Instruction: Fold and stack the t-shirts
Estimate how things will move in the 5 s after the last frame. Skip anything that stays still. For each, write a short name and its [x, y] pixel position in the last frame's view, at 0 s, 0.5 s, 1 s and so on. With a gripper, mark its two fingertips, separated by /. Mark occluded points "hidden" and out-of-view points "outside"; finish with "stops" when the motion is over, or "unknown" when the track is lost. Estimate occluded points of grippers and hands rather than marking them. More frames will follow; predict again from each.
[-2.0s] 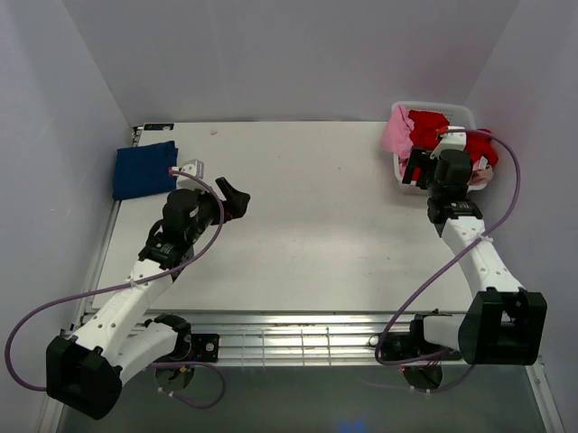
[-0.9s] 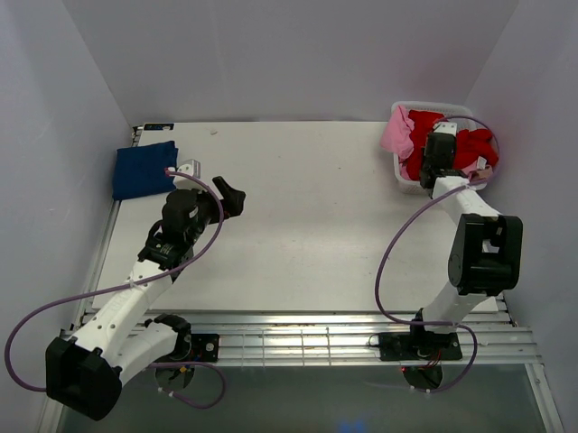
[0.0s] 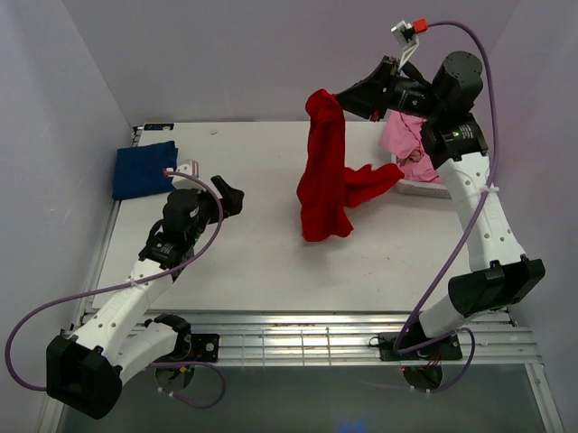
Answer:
red t-shirt: [335, 177] [288, 226] [314, 246] [314, 246] [314, 246] [314, 246] [314, 246] [314, 246] [311, 250] [300, 257] [294, 261]
robot's left gripper: [215, 200]/[242, 192] [208, 199]/[235, 190] [232, 231]/[255, 225] [269, 276]/[293, 276] [272, 279]/[297, 278] [274, 277]/[299, 275] [278, 274]/[302, 273] [288, 273]/[289, 273] [273, 241]/[273, 241] [235, 246]/[235, 246] [231, 240]/[231, 240]
robot's right gripper: [332, 97]/[332, 97] [348, 135]/[348, 135] [378, 198]/[405, 203] [384, 209]/[412, 213] [385, 209]/[414, 213] [386, 210]/[414, 213] [379, 213]/[407, 215] [377, 214]/[406, 216] [374, 219]/[401, 221] [362, 221]/[384, 221] [331, 229]/[343, 225]

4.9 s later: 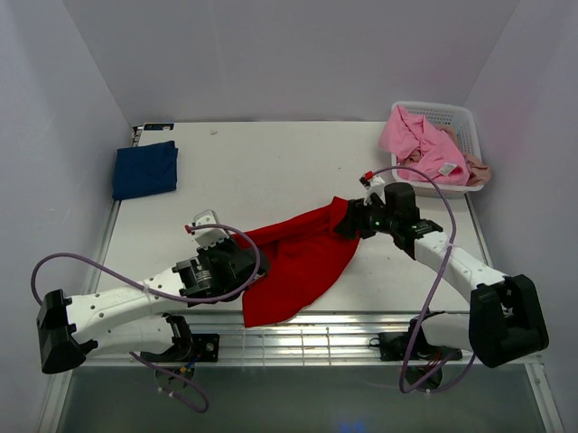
red t-shirt: [294, 261] [294, 261] [294, 261] [283, 246] [296, 208] [343, 204] [318, 232] [300, 250] stops
robot's left gripper: [231, 239]/[231, 239] [230, 240]/[230, 240] [229, 241]/[229, 241] [209, 228]/[209, 228] [178, 204]/[178, 204] [216, 185]/[216, 185] [189, 182]/[189, 182] [172, 194]/[201, 177] [197, 178]/[227, 164] [209, 189]/[234, 180] [209, 202]/[234, 193]
robot's right gripper: [336, 228]/[349, 224] [340, 224]/[355, 221] [349, 225]/[354, 224] [358, 184]/[358, 184] [397, 123]/[398, 123] [476, 98]/[477, 98] [435, 114]/[436, 114] [343, 139]/[373, 134] [345, 147]/[375, 141] [333, 160]/[347, 156] [323, 155]/[335, 151]

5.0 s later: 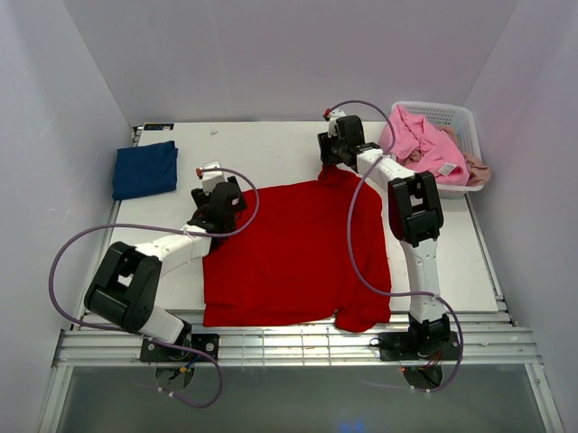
robot's left gripper: [209, 202]/[234, 194] [206, 204]/[229, 195] [207, 212]/[229, 203] [209, 218]/[230, 209] [208, 217]/[229, 208] [207, 220]/[228, 211] [207, 220]/[228, 210] [206, 220]/[227, 211] [202, 220]/[223, 210] [183, 211]/[203, 199] [188, 211]/[208, 201]
robot's right gripper: [323, 157]/[335, 153] [330, 165]/[330, 165] [351, 151]/[352, 151] [317, 221]/[328, 216] [315, 187]/[327, 182] [327, 217]/[337, 213] [323, 225]/[332, 221] [319, 227]/[328, 223] [321, 229]/[329, 226] [330, 222]/[330, 221] [338, 207]/[339, 207]

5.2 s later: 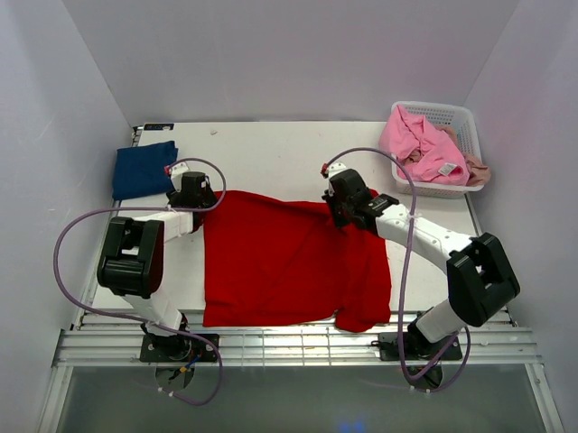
red t-shirt: [295, 261] [295, 262] [295, 262] [295, 262] [295, 262] [295, 262] [295, 262] [295, 262] [295, 262] [293, 253] [293, 238]
robot's left gripper: [188, 208]/[208, 197] [186, 204]/[206, 193] [186, 203]/[206, 192] [186, 206]/[206, 194] [186, 206]/[206, 195] [193, 204]/[213, 194] [197, 193]/[215, 184] [195, 198]/[213, 188] [201, 195]/[207, 192] [204, 195]/[204, 195] [184, 150]/[184, 150]
robot's right gripper: [335, 215]/[337, 215] [330, 238]/[331, 238] [328, 239]/[332, 237] [331, 235]/[335, 234] [337, 232]/[338, 231] [352, 215]/[353, 215] [362, 210]/[363, 210] [363, 210]/[364, 210] [364, 209]/[365, 209] [366, 207]/[367, 207] [388, 119]/[389, 119]

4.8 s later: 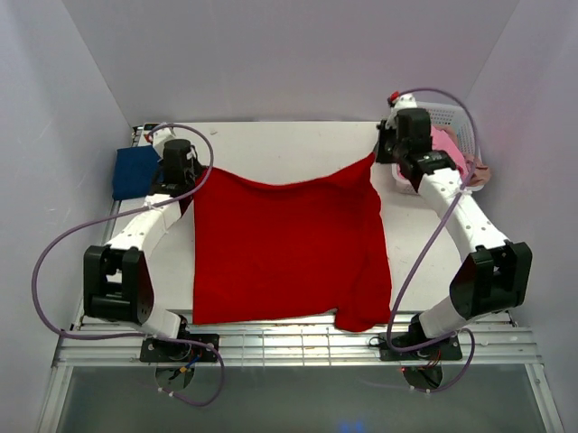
red t-shirt: [292, 247] [296, 219] [334, 230] [315, 247] [307, 251] stops
robot's left gripper: [192, 163]/[192, 163] [170, 146]/[170, 146] [125, 167]/[125, 167] [174, 158]/[174, 158] [185, 172]/[207, 159] [221, 137]/[236, 130] [275, 201]/[275, 201] [278, 216]/[278, 216] [272, 233]/[272, 233] [271, 232]/[271, 232] [236, 198]/[240, 197]
robot's right gripper: [377, 148]/[377, 147] [416, 109]/[417, 109] [520, 110]/[522, 109] [430, 106]/[431, 105] [355, 130]/[369, 129] [365, 124]/[373, 123] [343, 183]/[344, 183] [338, 189]/[339, 189] [336, 174]/[336, 174] [336, 165]/[338, 165] [364, 158]/[364, 158]

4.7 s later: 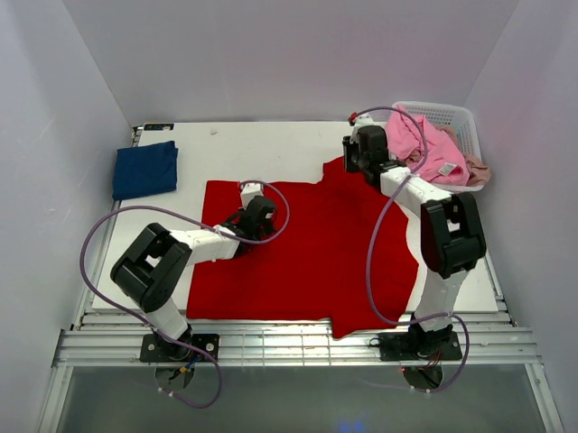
red t-shirt: [306, 250] [306, 250] [306, 246] [304, 232] [303, 220] stops
robot's left gripper: [266, 222]/[266, 222] [225, 198]/[225, 198] [226, 198]/[226, 198] [222, 185]/[222, 185] [227, 173]/[227, 173] [221, 177]/[232, 172] [209, 140]/[228, 132] [211, 149]/[231, 142] [209, 140]/[230, 135] [201, 156]/[220, 153] [200, 147]/[221, 144]
robot's right gripper: [346, 159]/[352, 158] [366, 174]/[367, 174] [358, 193]/[358, 193] [350, 180]/[351, 180] [353, 164]/[354, 164] [347, 158]/[365, 156] [348, 128]/[367, 126] [349, 144]/[368, 146] [353, 127]/[372, 128] [353, 153]/[372, 152] [353, 130]/[372, 129]

